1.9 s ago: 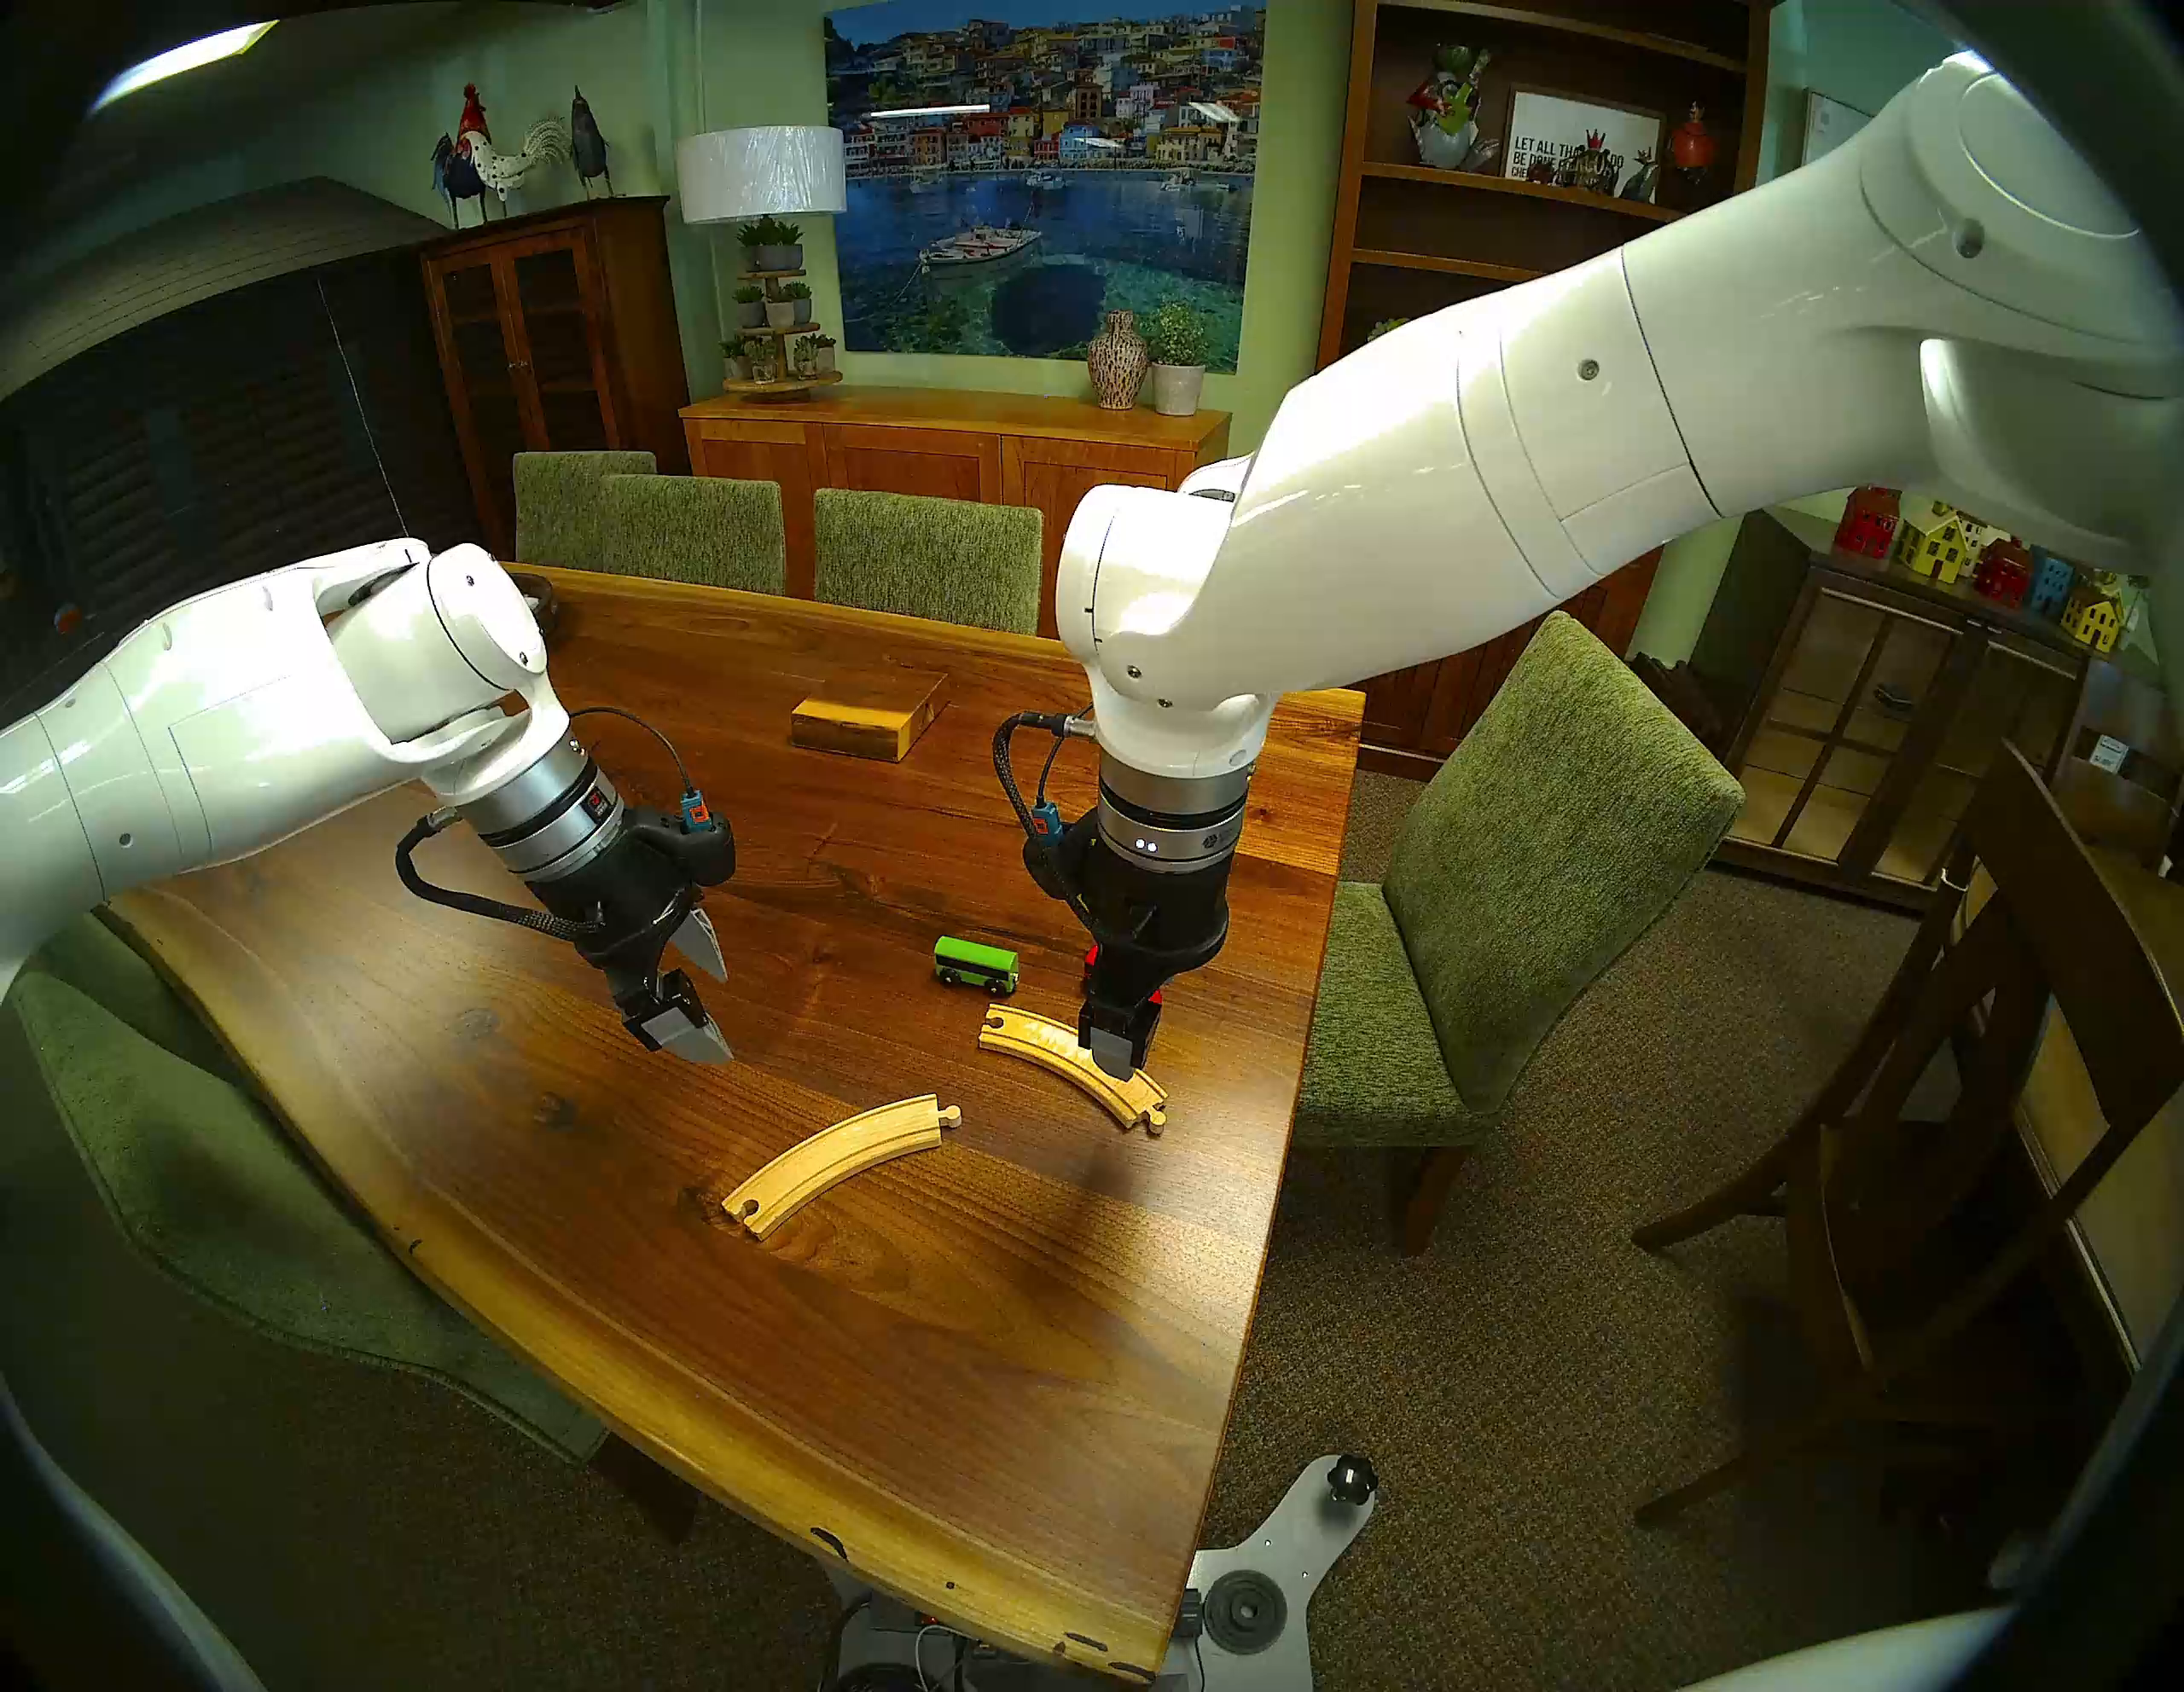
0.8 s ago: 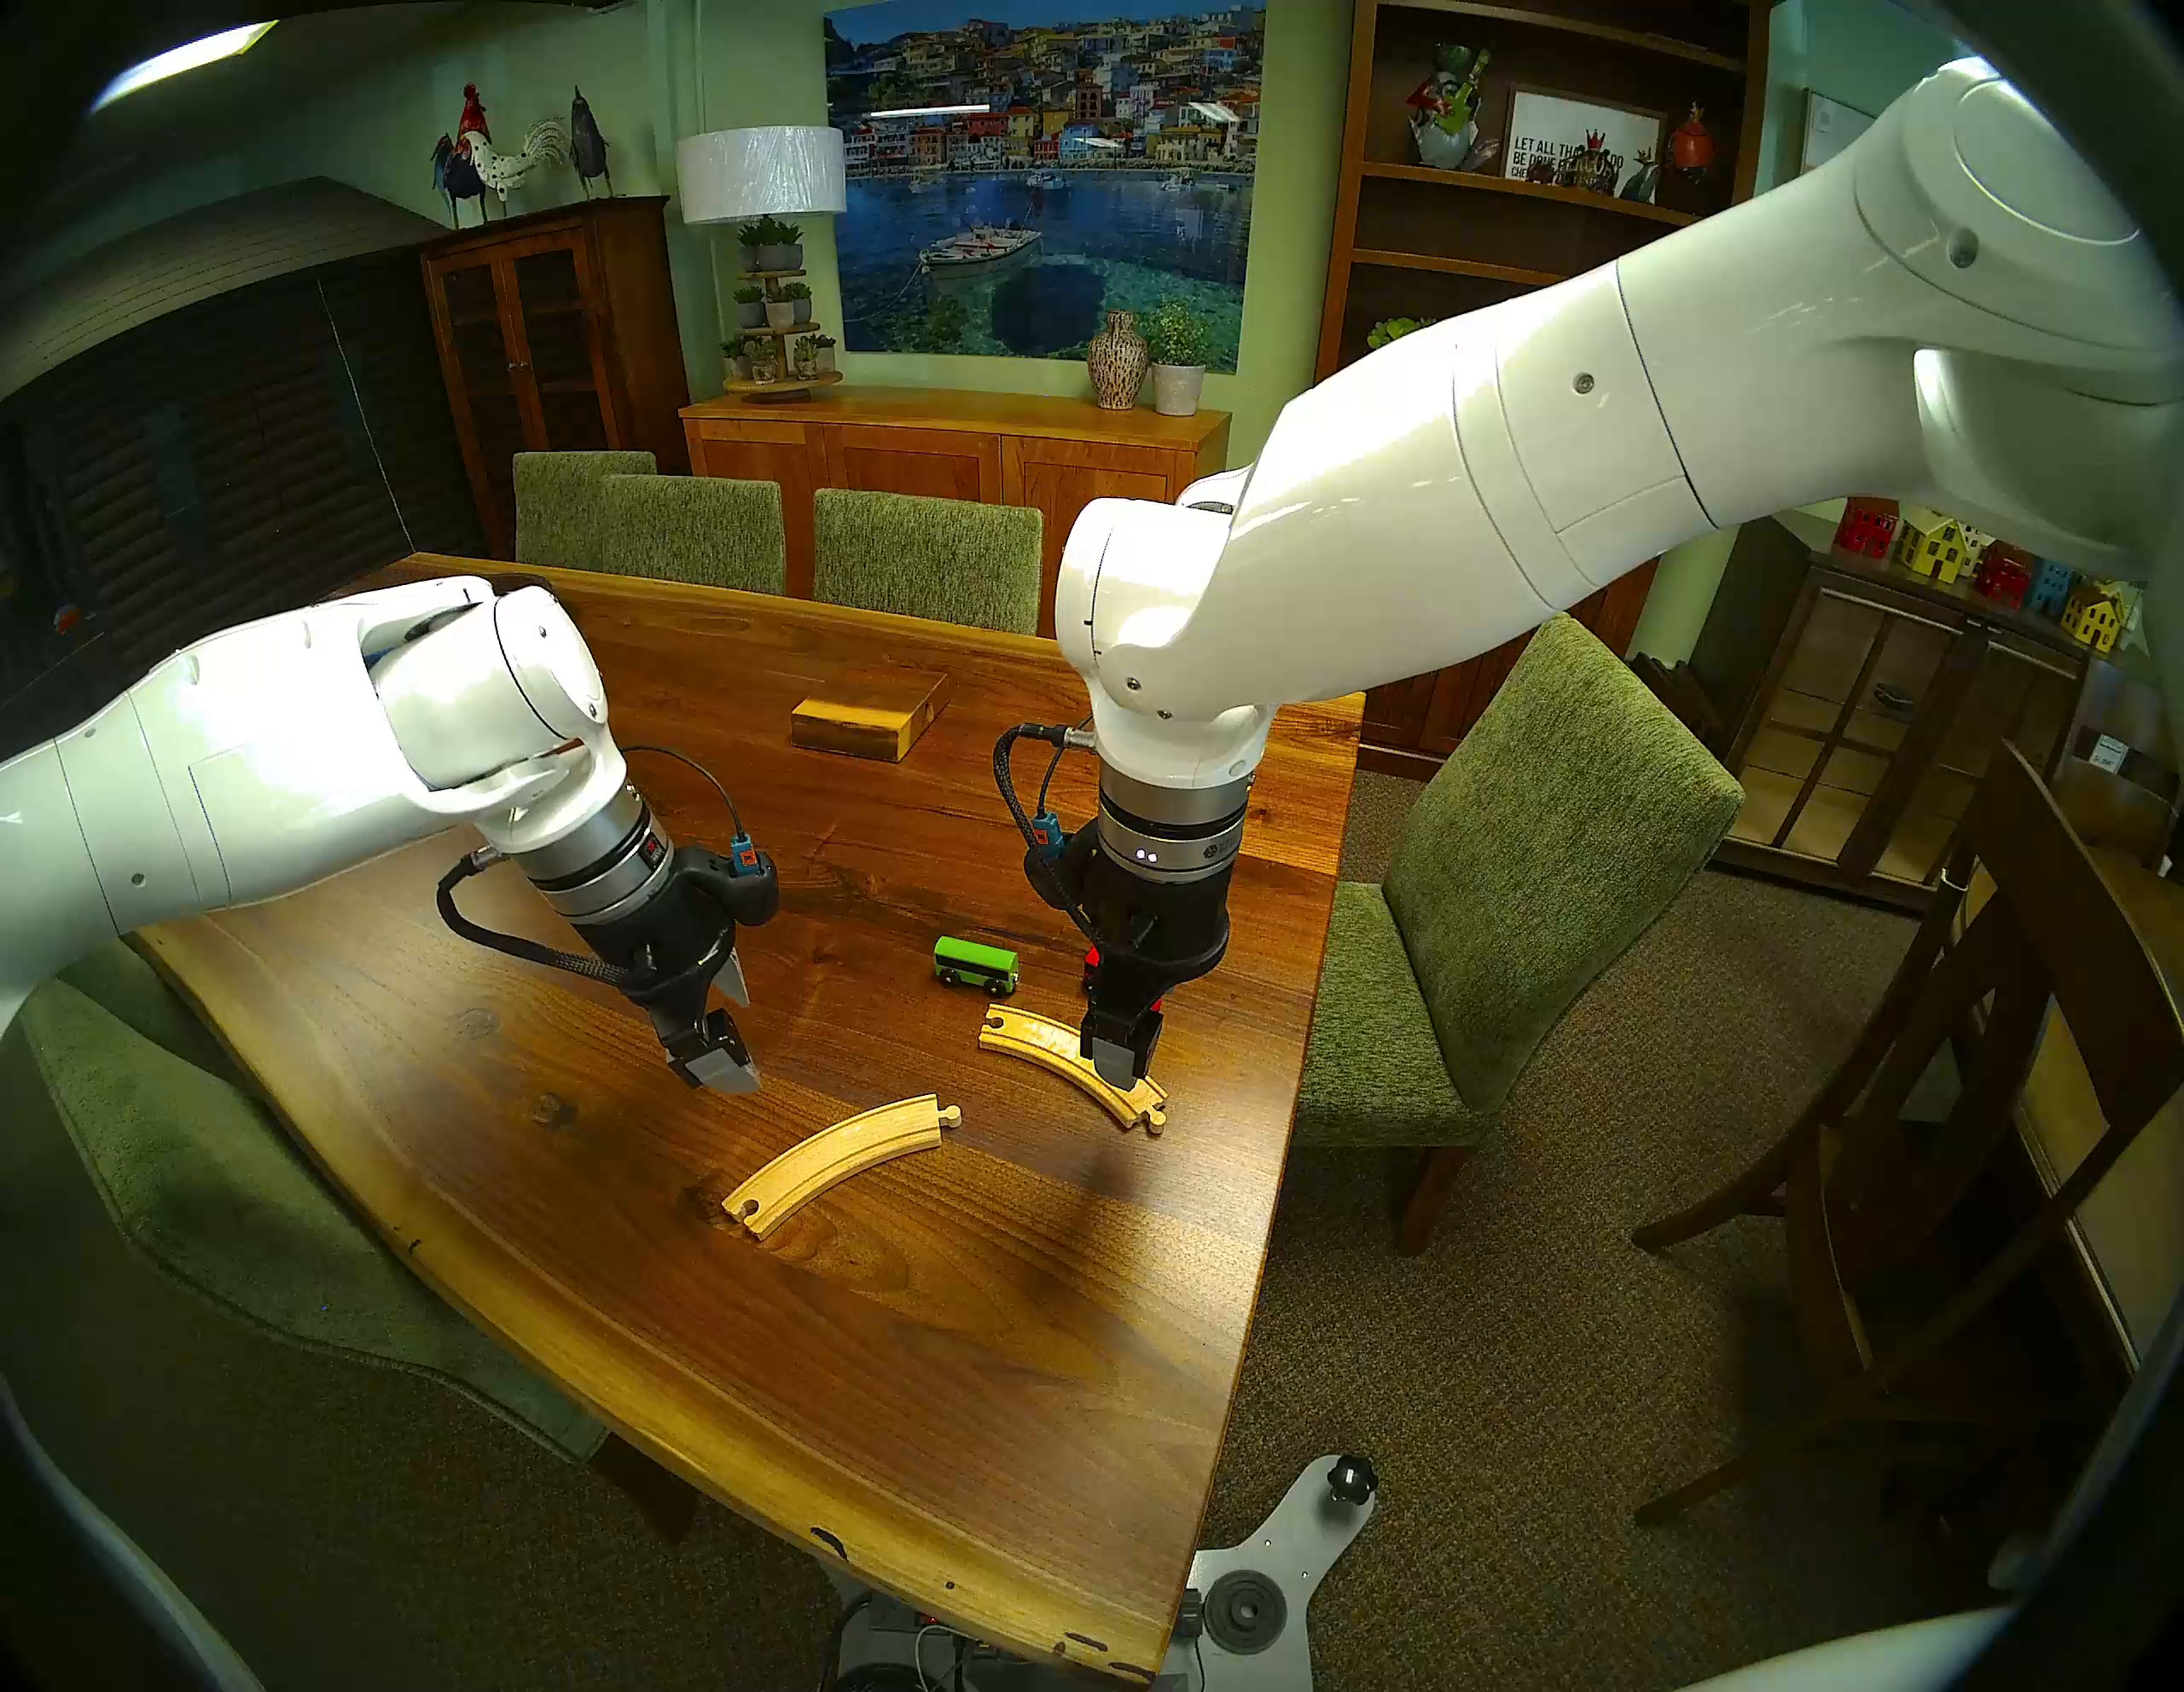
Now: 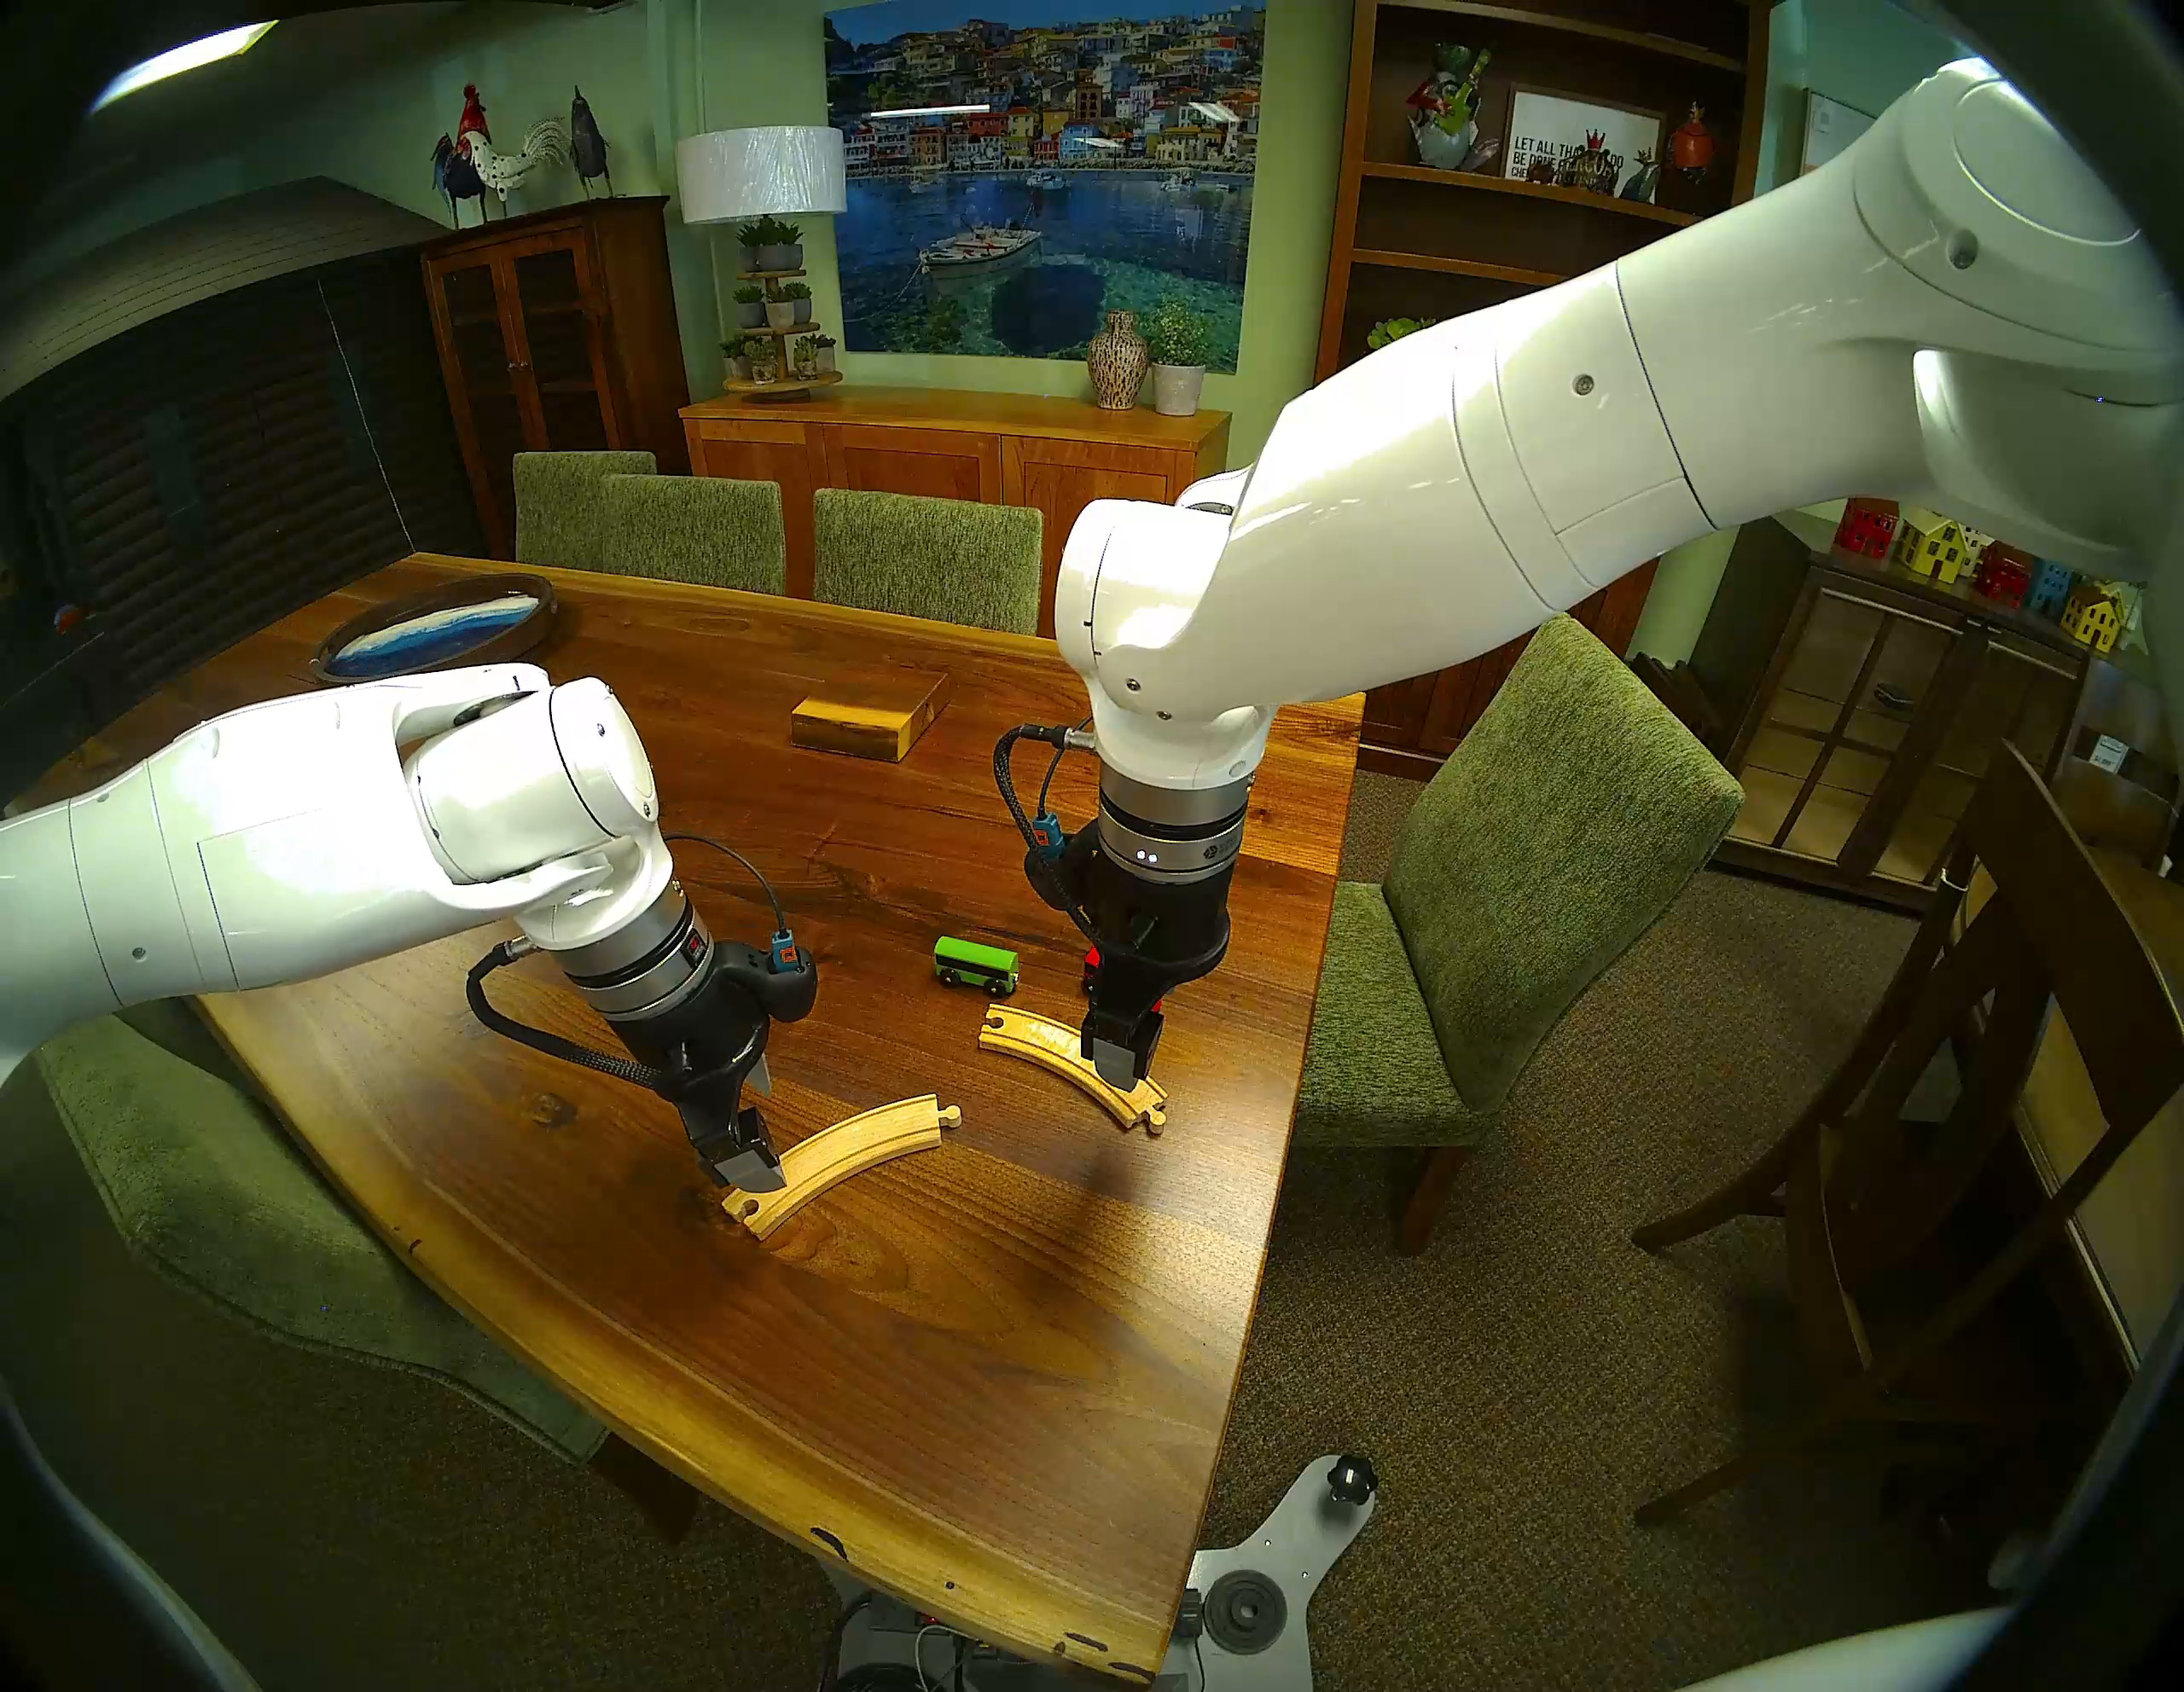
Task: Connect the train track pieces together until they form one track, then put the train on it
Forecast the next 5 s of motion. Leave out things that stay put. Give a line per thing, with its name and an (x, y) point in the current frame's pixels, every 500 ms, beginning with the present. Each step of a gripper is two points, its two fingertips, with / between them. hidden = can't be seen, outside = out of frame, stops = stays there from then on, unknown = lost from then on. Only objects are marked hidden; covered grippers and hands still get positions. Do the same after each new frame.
curved wooden track piece: (840, 1153) (840, 1153) (845, 1151) (849, 1143) (843, 1112) (829, 1086) (815, 1059) stops
robot's left gripper: (749, 1061)/(760, 1150) (748, 1110)/(766, 1200) (744, 1122)/(771, 1214) (753, 1143)/(762, 1166) (749, 1115)/(760, 1136) (718, 1034)/(729, 1053) stops
robot's right gripper: (1174, 957)/(1132, 1046) (1174, 957)/(1132, 1046) (1175, 957)/(1133, 1046) (1175, 957)/(1133, 1046) (1175, 957)/(1133, 1047) (1175, 958)/(1133, 1047) (1175, 958)/(1133, 1047) (1175, 958)/(1133, 1047) (1172, 958)/(1126, 1046) (1144, 974)/(1086, 1054) (1148, 1001)/(1090, 1081)

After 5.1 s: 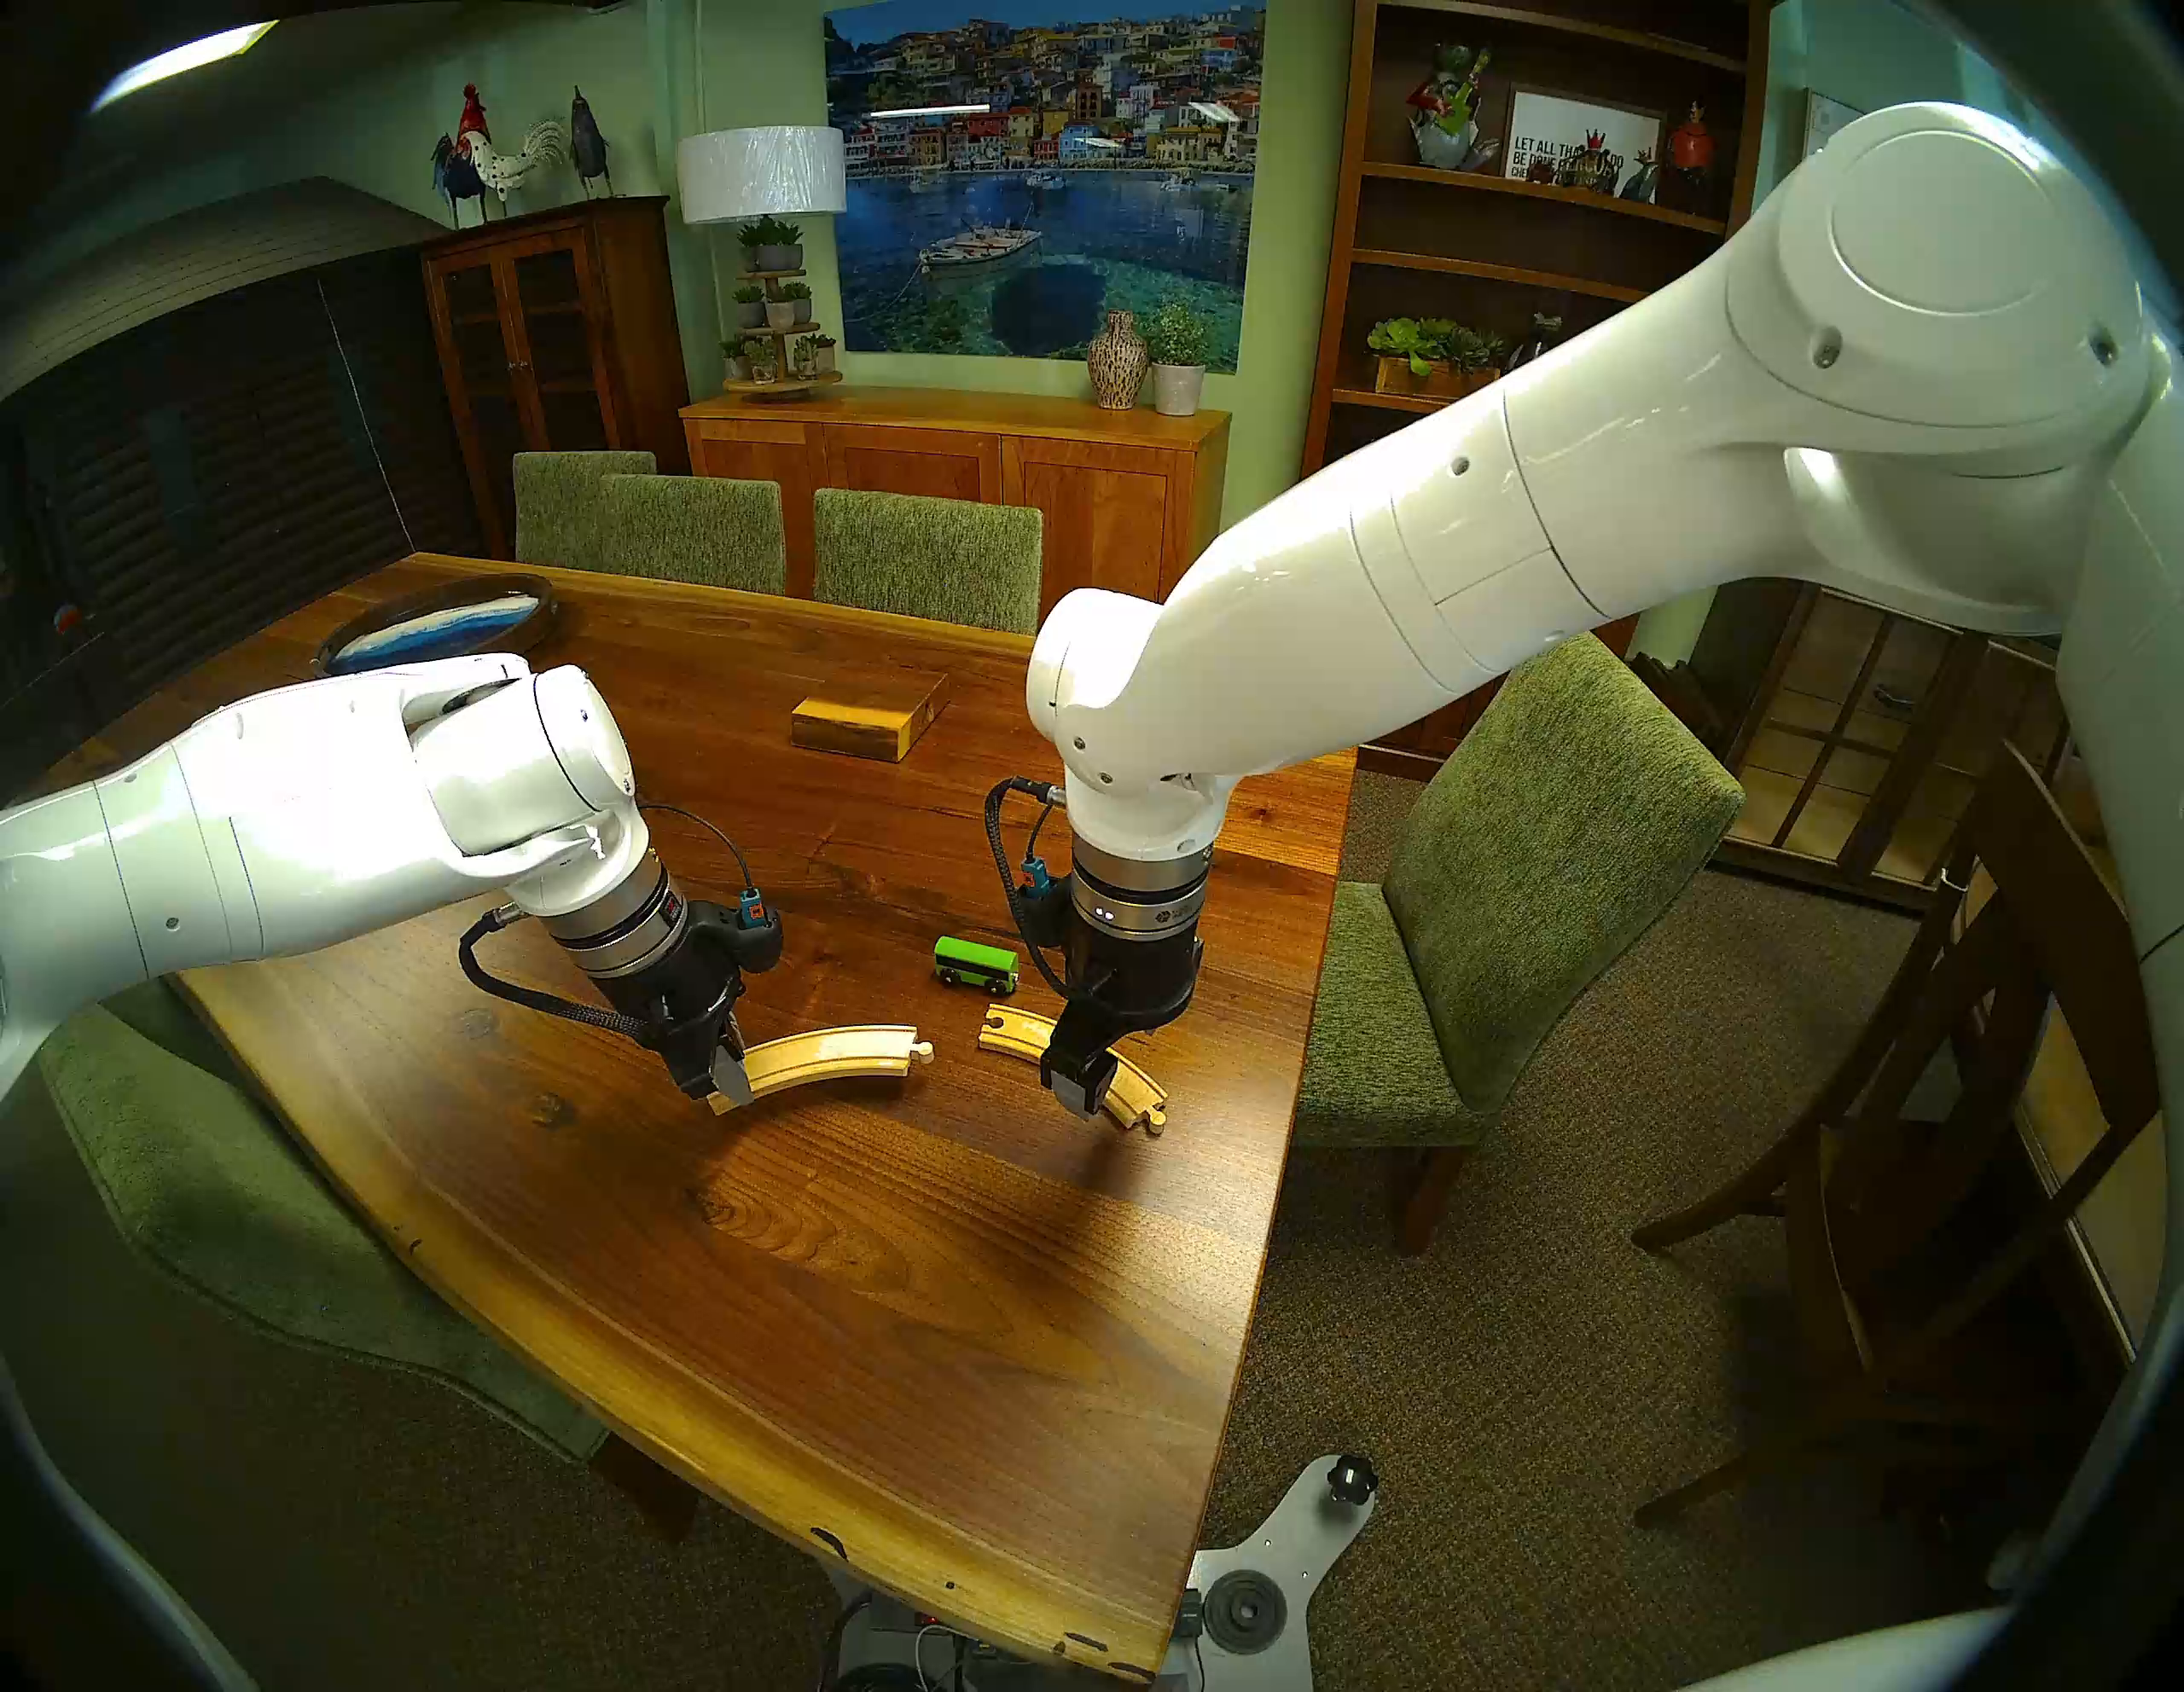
robot's right gripper: (1153, 1002)/(1094, 1081) (1157, 1009)/(1096, 1084) (1155, 1025)/(1094, 1095) (1162, 1018)/(1102, 1088) (1163, 1009)/(1103, 1075) (1165, 1020)/(1104, 1082) (1152, 1038)/(1125, 1066) (1159, 1067)/(1144, 1082) (1152, 1060)/(1138, 1073) (1134, 1054)/(1120, 1066) (1127, 1064)/(1114, 1077)

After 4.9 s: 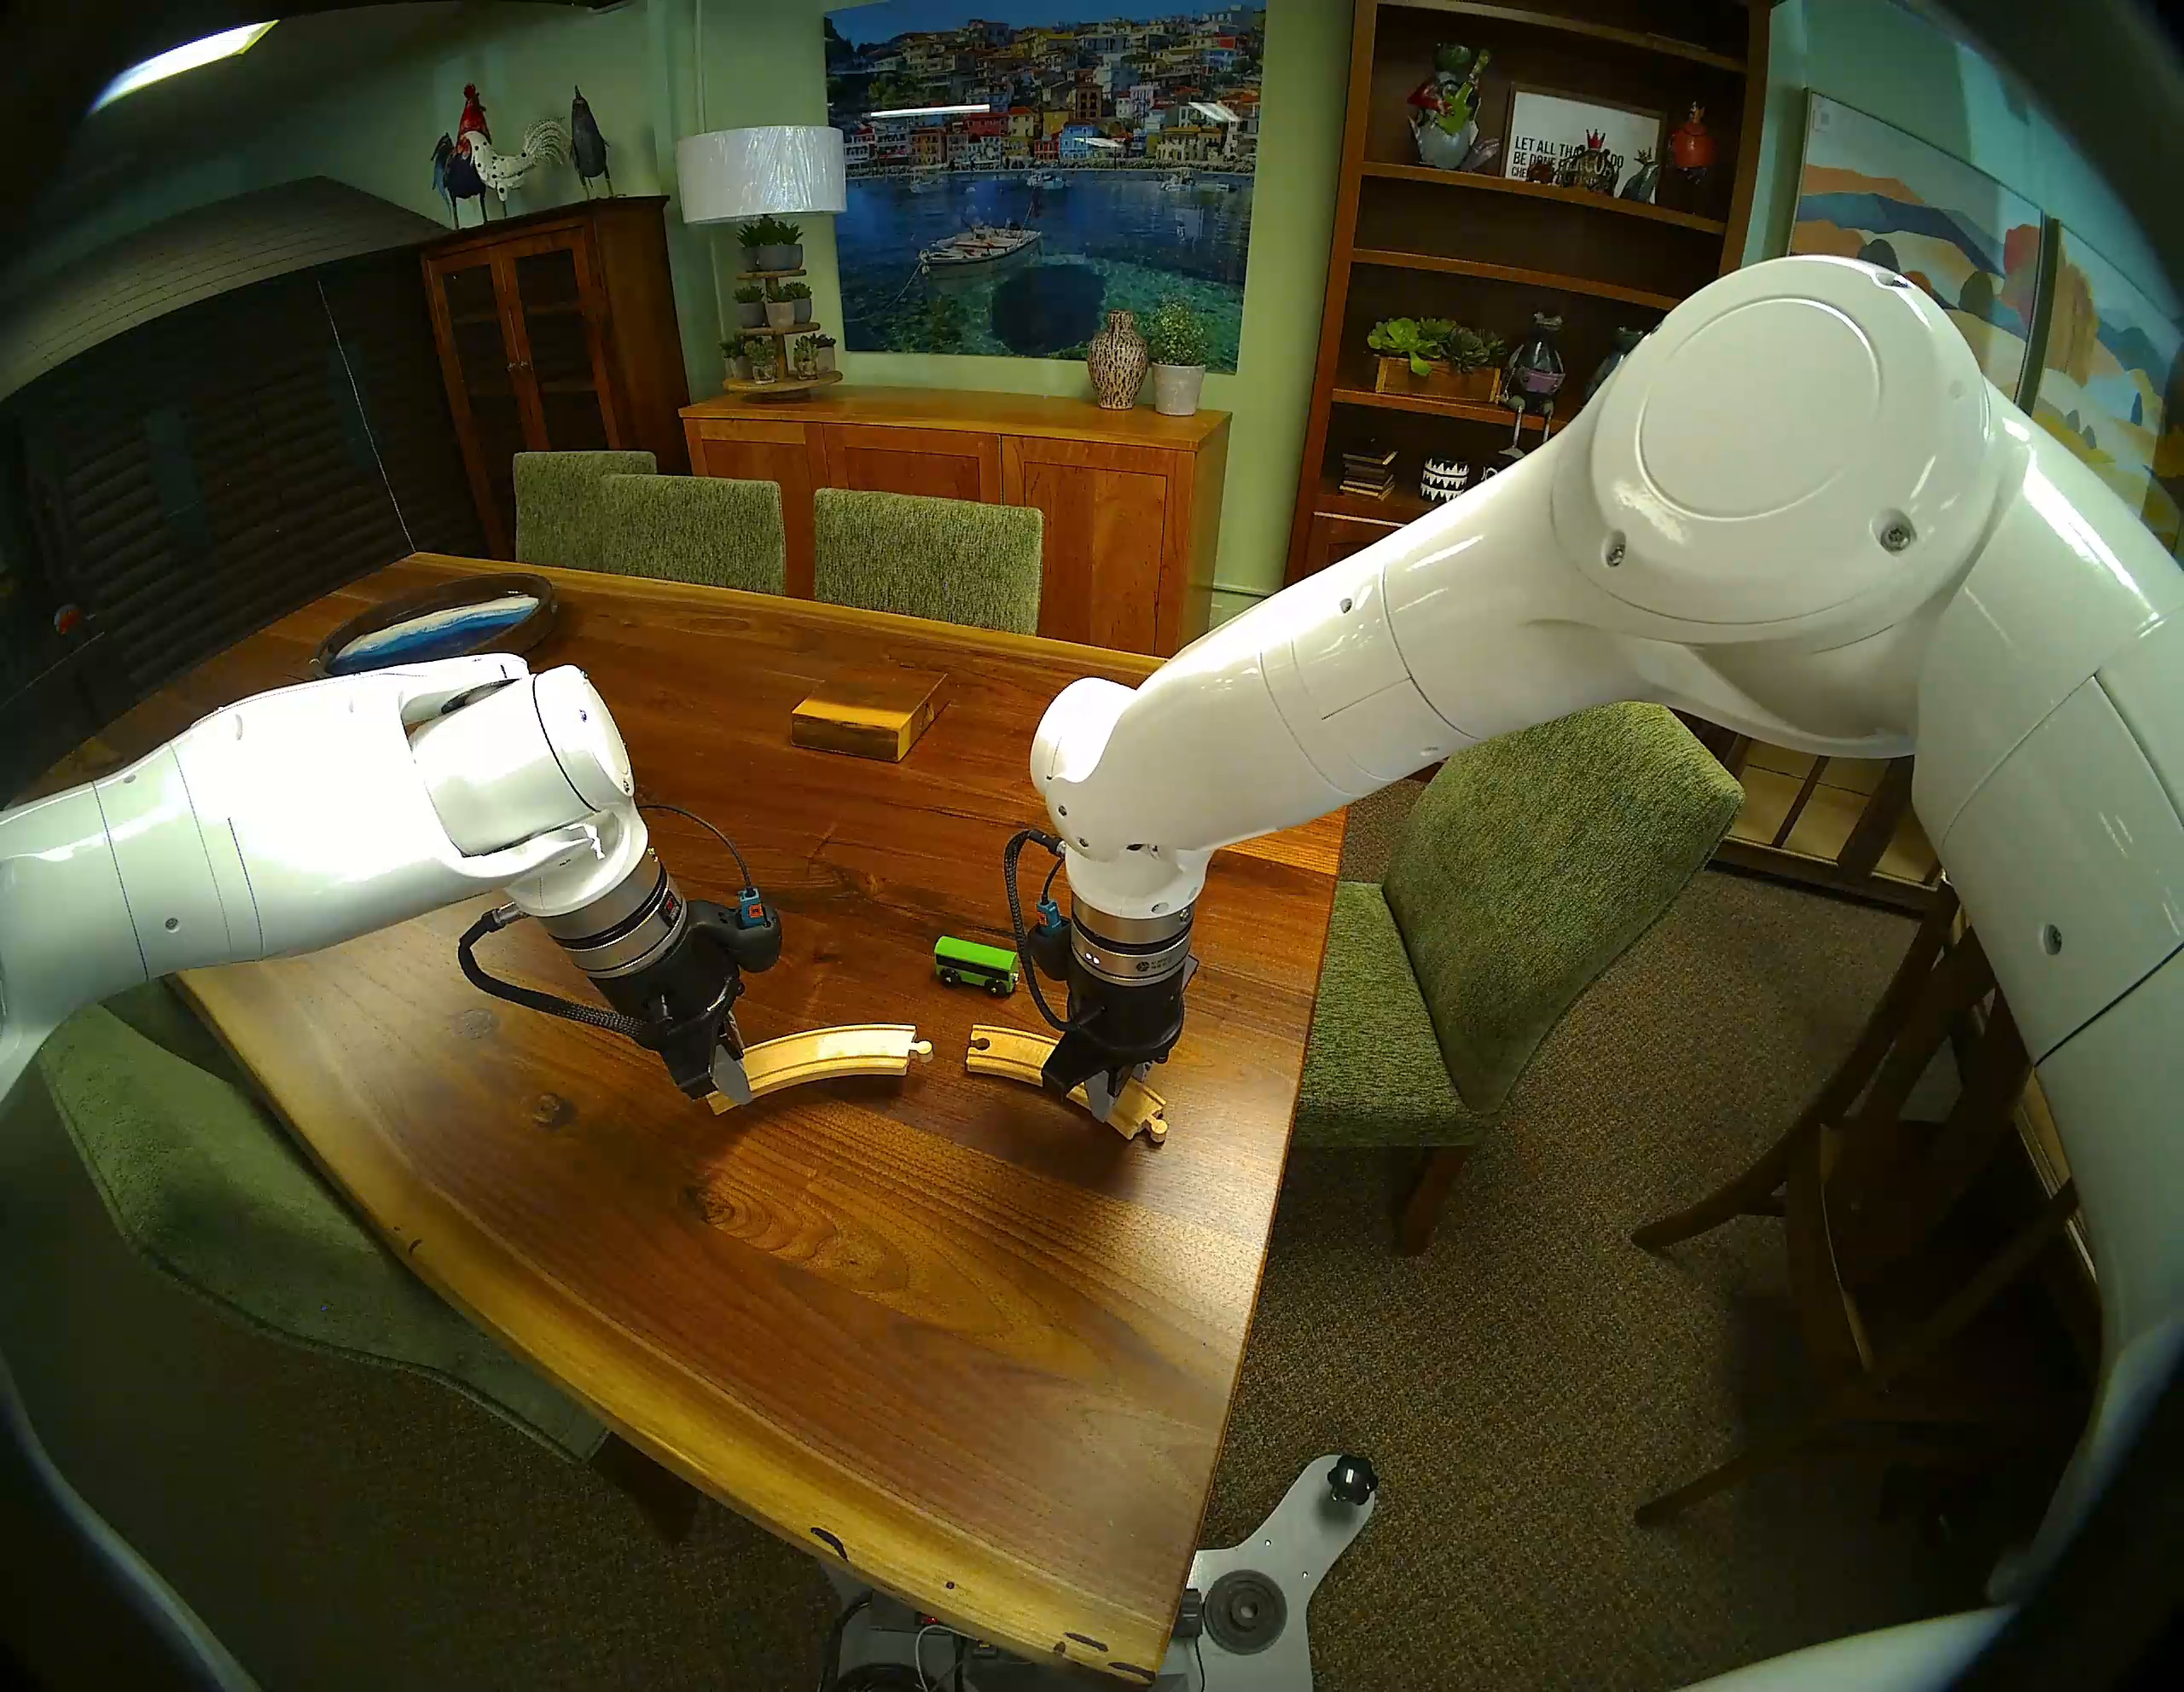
curved wooden track piece: (816, 1057) (816, 1057) (816, 1057) (818, 1057) (833, 1057) (852, 1060) (865, 1064) stops
robot's left gripper: (724, 1040)/(728, 1058) (724, 1041)/(728, 1057) (724, 1041)/(728, 1057) (724, 1040)/(728, 1056) (741, 1040)/(745, 1056) (760, 1050)/(765, 1066) (776, 1049)/(780, 1066) stops

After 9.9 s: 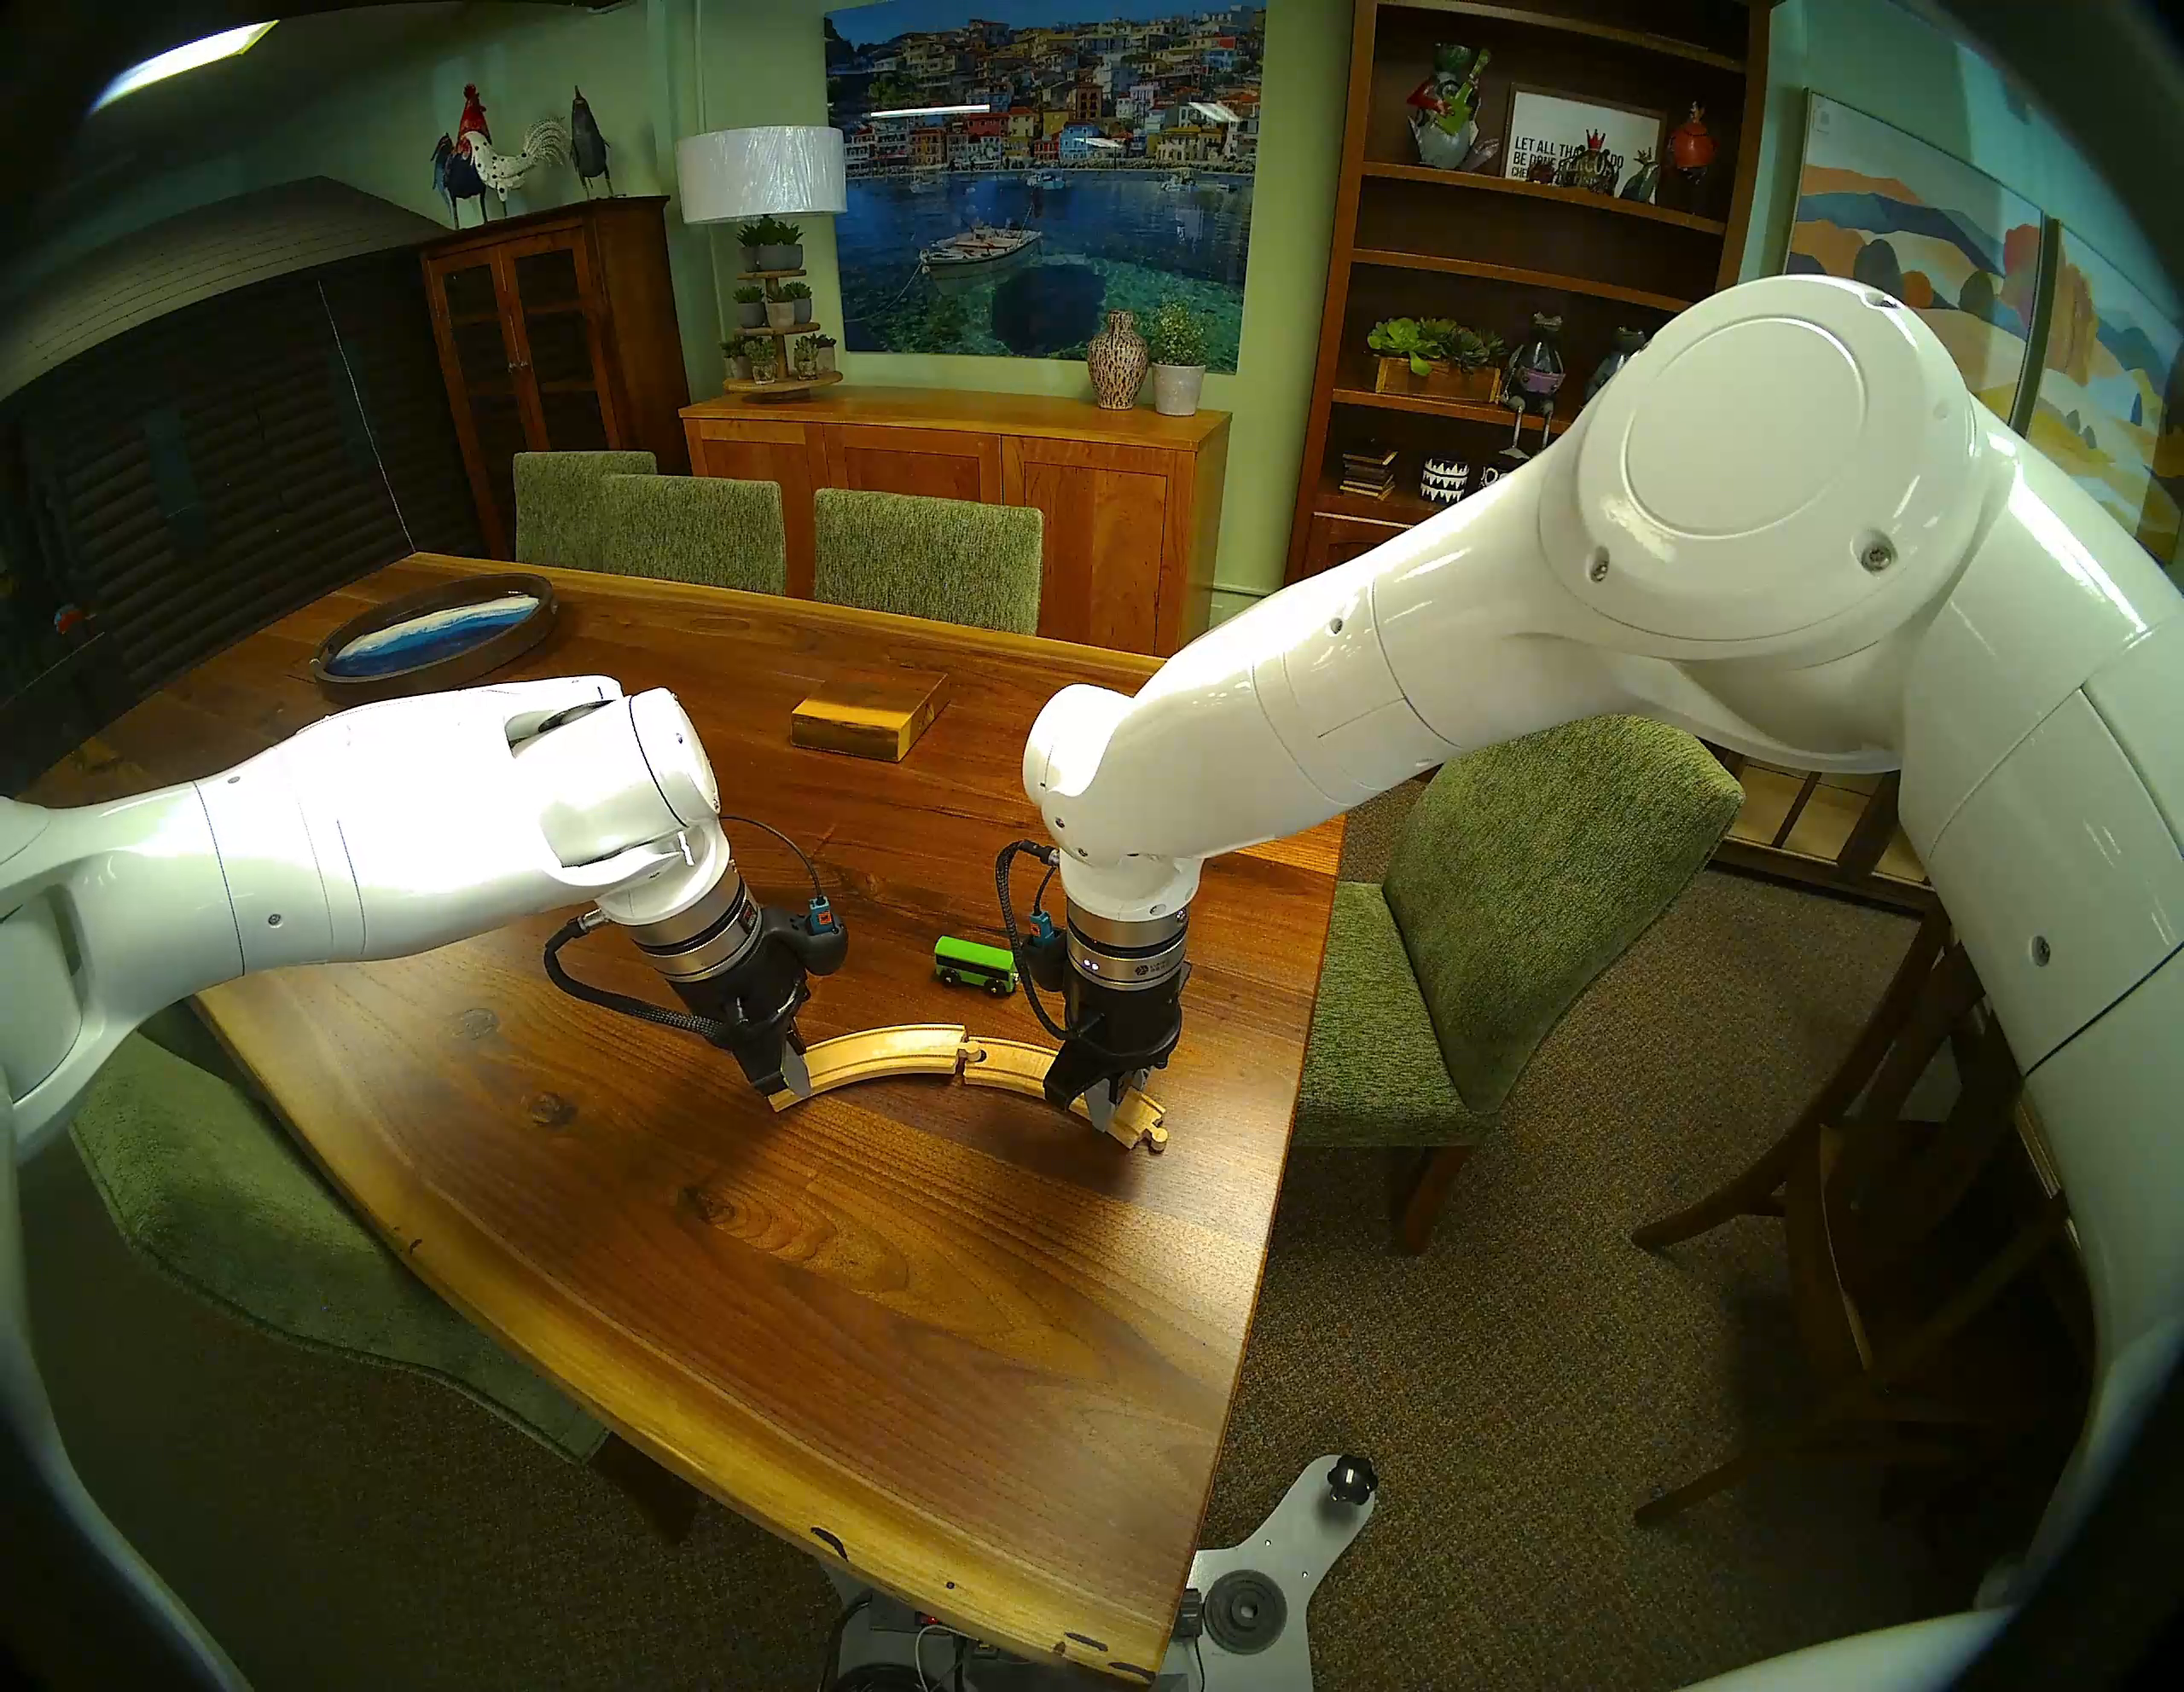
robot's left gripper: (787, 1042)/(790, 1053) (790, 1045)/(793, 1057) (793, 1053)/(796, 1065) (792, 1055)/(795, 1066) (791, 1054)/(793, 1066) (789, 1057)/(790, 1064) (773, 1038)/(786, 1117) (769, 1025)/(783, 1103) (745, 1012)/(759, 1091) stops
robot's right gripper: (1126, 1073)/(1114, 1086) (1126, 1072)/(1114, 1085) (1127, 1072)/(1115, 1085) (1127, 1072)/(1115, 1085) (1127, 1072)/(1115, 1085) (1127, 1072)/(1115, 1085) (1127, 1072)/(1115, 1085) (1127, 1072)/(1115, 1085) (1130, 1071)/(1111, 1092) (1155, 1060)/(1094, 1132) (1184, 995)/(1124, 1068)

